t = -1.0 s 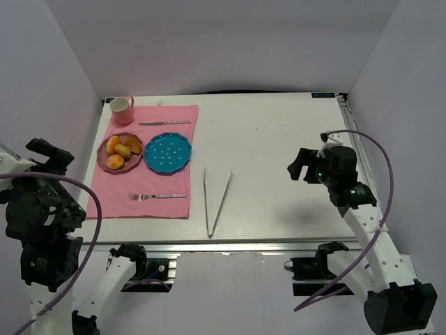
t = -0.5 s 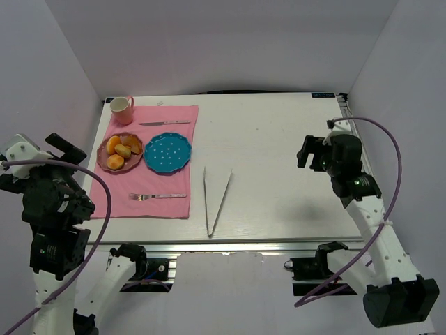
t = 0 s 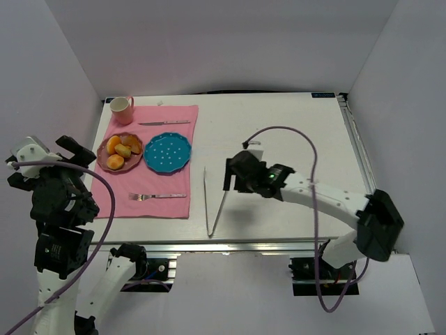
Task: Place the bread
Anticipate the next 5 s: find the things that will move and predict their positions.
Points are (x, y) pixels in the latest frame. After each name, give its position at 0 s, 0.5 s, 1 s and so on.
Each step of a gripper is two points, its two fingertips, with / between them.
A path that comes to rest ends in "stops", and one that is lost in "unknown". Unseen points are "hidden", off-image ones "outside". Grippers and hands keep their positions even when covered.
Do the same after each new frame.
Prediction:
metal tongs: (215, 200) (215, 200) (214, 200) (214, 200) (201, 188) (185, 172) (170, 158) (154, 152) (145, 150) (145, 150) (146, 156)
robot's left gripper: (39, 159)/(70, 135) (50, 159)/(80, 138) (49, 161)/(79, 140) (48, 162)/(78, 141) (45, 164)/(75, 141) (37, 165)/(68, 141) (39, 160)/(71, 137) (44, 154)/(76, 133) (44, 153)/(77, 133) (46, 154)/(79, 135) (47, 157)/(80, 137)
robot's right gripper: (225, 183)/(248, 185) (199, 198)/(221, 200) (204, 204)/(226, 206) (205, 207)/(224, 209) (212, 206)/(220, 207) (182, 177)/(189, 174) (170, 165)/(176, 160) (153, 161)/(159, 155) (146, 156)/(153, 149) (145, 159)/(152, 152) (147, 166)/(154, 159)

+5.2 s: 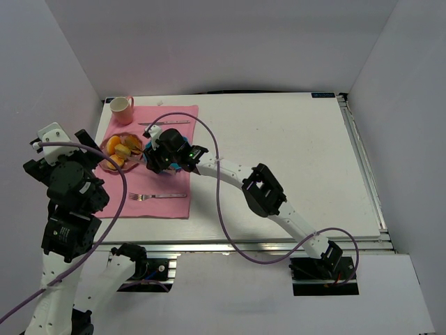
metal tongs: (147, 158) (147, 159) (159, 148) (173, 147) (187, 158) (190, 157) (191, 153) (200, 151) (221, 164) (220, 192) (214, 198)
small bread roll: (123, 150) (123, 150) (135, 133) (152, 130) (172, 143) (176, 143) (180, 143) stops
robot's left gripper: (48, 157)/(80, 137) (49, 157)/(81, 138) (57, 152)/(89, 135) (63, 150)/(95, 134) (65, 151)/(97, 136) (65, 151)/(98, 136) (66, 152)/(98, 136) (67, 151)/(99, 136) (72, 152)/(104, 138) (78, 156)/(109, 143) (77, 159)/(107, 146)
robot's right gripper: (147, 167)/(154, 160) (148, 165)/(152, 161) (148, 144)/(152, 142) (180, 151)/(185, 150) (189, 164)/(193, 162) (188, 164)/(197, 161) (187, 161)/(198, 157) (192, 156)/(203, 153) (219, 171)/(232, 170) (211, 200)/(226, 200) (204, 197)/(226, 198)

